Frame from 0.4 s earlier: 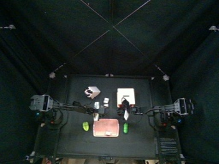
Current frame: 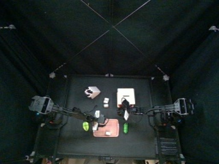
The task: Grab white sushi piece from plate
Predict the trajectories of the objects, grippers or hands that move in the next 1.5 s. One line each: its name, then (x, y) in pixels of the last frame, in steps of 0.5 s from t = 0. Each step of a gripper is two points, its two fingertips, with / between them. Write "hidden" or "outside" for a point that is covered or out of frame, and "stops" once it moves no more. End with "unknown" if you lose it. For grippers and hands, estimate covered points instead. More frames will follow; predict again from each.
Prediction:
robot's left gripper: (107, 120)/(105, 127) (109, 127)/(107, 134) (109, 130)/(107, 138) (109, 131)/(107, 138)

